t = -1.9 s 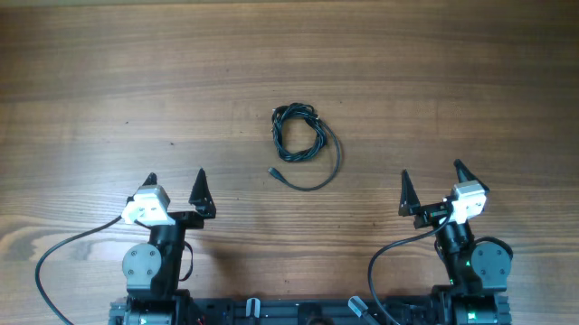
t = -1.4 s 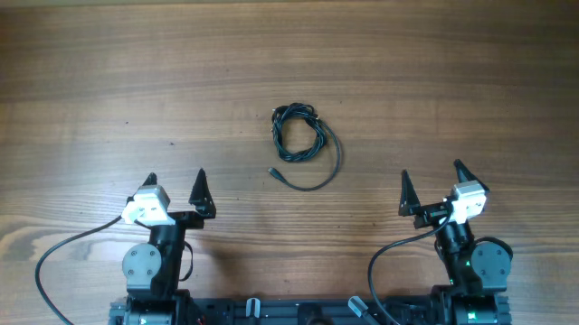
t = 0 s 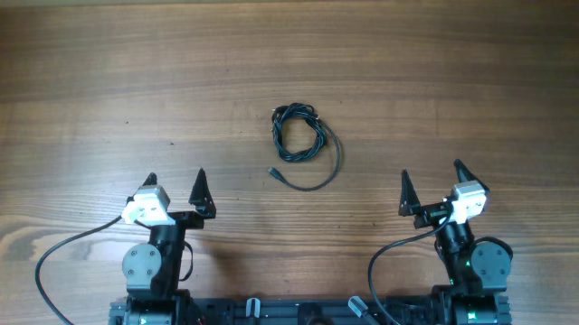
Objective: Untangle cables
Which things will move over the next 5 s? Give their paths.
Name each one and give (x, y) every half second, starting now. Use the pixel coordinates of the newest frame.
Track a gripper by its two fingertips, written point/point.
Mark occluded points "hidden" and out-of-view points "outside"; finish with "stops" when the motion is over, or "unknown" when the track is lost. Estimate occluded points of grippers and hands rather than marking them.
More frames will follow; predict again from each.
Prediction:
coiled black cable bundle: (302, 140) (302, 140) (302, 140) (302, 140) (302, 140) (302, 140) (302, 140) (302, 140) (303, 140) (305, 130) (309, 96)
robot's left gripper: (155, 175)/(200, 171) (155, 175)/(200, 171) (155, 175)/(200, 171) (155, 175)/(200, 171) (152, 169)/(198, 164) (151, 111)/(200, 104) (225, 89)/(270, 91) (263, 118)/(287, 117) (272, 122)/(285, 122) (280, 123)/(280, 123) (278, 84)/(279, 84)
robot's right gripper: (405, 171)/(454, 161) (405, 171)/(454, 161) (400, 174)/(448, 161) (392, 179)/(437, 163) (393, 175)/(439, 158) (400, 149)/(448, 131) (387, 119)/(428, 112) (376, 120)/(409, 119) (376, 120)/(409, 119) (376, 120)/(409, 119) (360, 84)/(376, 84)

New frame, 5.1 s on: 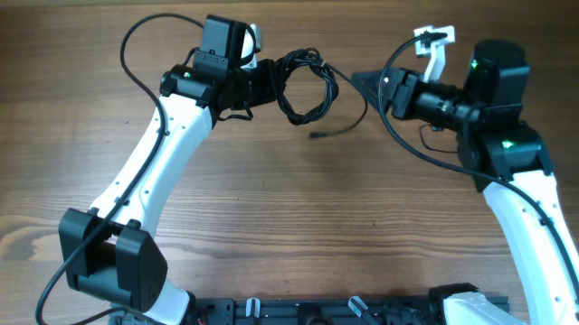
coiled black cable bundle: (310, 88) (327, 101) (330, 105) (332, 102) (345, 107) (346, 109) (334, 112) (333, 111) (333, 124) (322, 123) (314, 108)
robot's left gripper: (281, 85)/(281, 85) (304, 96)/(304, 96) (307, 96)/(308, 96) (313, 94)/(313, 94) (320, 98)/(321, 98) (303, 111)/(303, 111) (312, 96)/(313, 96) (316, 90)/(317, 90) (318, 110)/(318, 110) (308, 88)/(308, 88) (301, 82)/(301, 82)
robot's right gripper: (351, 76)/(364, 79) (313, 68)/(321, 74) (310, 78)/(318, 84) (310, 79)/(311, 81) (331, 84)/(331, 84) (384, 54)/(384, 54) (379, 72)/(381, 76) (355, 76)/(363, 80) (352, 85)/(358, 82) (347, 124)/(350, 123) (332, 97)/(343, 101)

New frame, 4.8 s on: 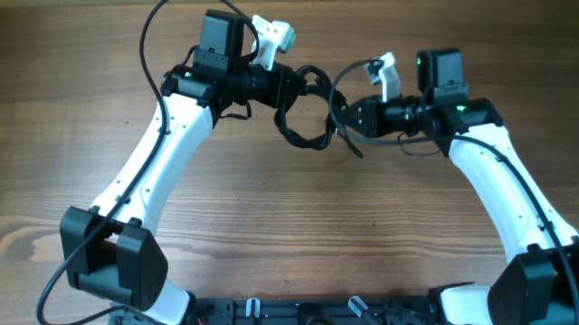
coiled black cable bundle: (311, 109) (319, 107) (325, 107) (333, 101) (332, 102) (304, 86) (309, 84) (317, 99) (323, 106) stops
robot's left gripper: (304, 82)/(304, 82) (297, 81)/(297, 81) (305, 85)/(305, 85) (312, 88)/(312, 88) (298, 94)/(298, 94) (293, 91)/(293, 91) (290, 56)/(290, 56) (298, 84)/(299, 84) (305, 90)/(305, 90) stops
robot's right gripper: (339, 115)/(342, 114) (307, 99)/(319, 109) (311, 80)/(319, 89) (312, 75)/(312, 75) (334, 88)/(334, 88) (352, 109)/(352, 109) (372, 94)/(375, 96) (346, 92)/(356, 93) (352, 109)/(367, 110) (332, 110)/(347, 107) (325, 104)/(338, 101)

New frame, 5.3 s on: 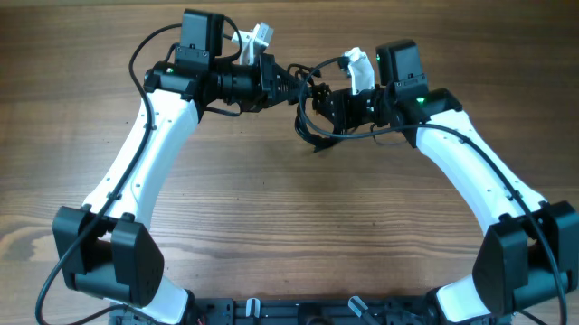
coiled black cable bundle: (320, 108) (322, 114) (332, 141) (332, 123) (343, 130) (343, 130) (346, 125) (354, 118) (348, 110) (332, 115) (338, 132)
robot's left gripper: (305, 88)/(305, 88) (290, 93)/(290, 93) (260, 100)/(264, 97) (264, 103)/(277, 99) (271, 84)/(290, 85) (301, 119)/(321, 124) (320, 127)/(323, 128) (330, 119)/(331, 119) (321, 120)/(322, 120) (308, 111)/(309, 111) (316, 140)/(317, 140)
robot's right gripper: (319, 108)/(329, 106) (344, 107)/(345, 107) (353, 134)/(354, 134) (360, 118)/(361, 118) (368, 122)/(370, 122) (367, 123)/(369, 123) (352, 115)/(353, 114) (385, 93)/(386, 93) (423, 107)/(425, 108) (402, 102)/(424, 103) (343, 126)/(371, 105)

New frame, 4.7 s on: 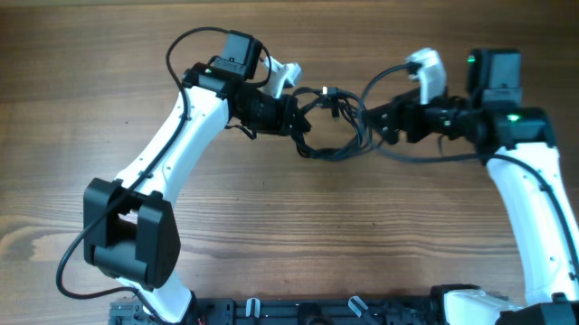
coiled black cable bundle: (331, 124) (344, 140) (343, 137) (343, 135) (348, 131) (350, 128) (343, 125) (337, 123) (330, 121) (323, 106) (323, 99)
robot's left gripper: (307, 126)/(308, 127) (315, 141)/(316, 141) (315, 141)/(316, 141) (317, 139)/(318, 140) (319, 134)/(320, 134) (332, 137)/(333, 136) (316, 128)/(317, 127) (315, 128)/(316, 128) (309, 128)/(310, 128) (295, 115)/(296, 115) (302, 109)/(303, 109)
robot's right gripper: (363, 116)/(391, 101) (342, 124)/(367, 108) (353, 110)/(354, 110) (395, 115)/(398, 116) (359, 97)/(378, 87) (345, 109)/(362, 97) (342, 117)/(353, 105) (336, 109)/(339, 106) (347, 96)/(349, 94) (358, 93)/(365, 91) (325, 84)/(332, 90)

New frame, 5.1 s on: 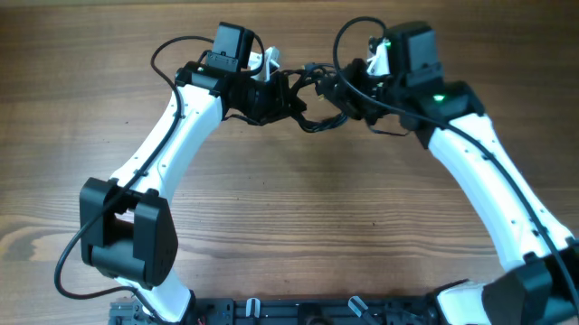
coiled black cable bundle: (323, 98) (330, 100) (332, 98) (331, 94) (333, 94) (343, 99) (344, 110) (346, 121) stops
robot's left gripper: (303, 108)/(304, 107) (315, 112)/(316, 112) (320, 111)/(320, 110) (320, 108)/(321, 107) (323, 107)/(324, 107) (318, 116)/(318, 115) (312, 121)/(313, 120) (323, 132)/(324, 132) stops
robot's right gripper: (321, 88)/(326, 94) (324, 84)/(327, 89) (321, 78)/(327, 86) (314, 75)/(322, 84) (318, 72)/(318, 73) (355, 65)/(356, 65) (417, 79)/(418, 80) (349, 97)/(373, 85) (348, 99)/(368, 86) (349, 105)/(367, 93) (349, 106)/(365, 96)

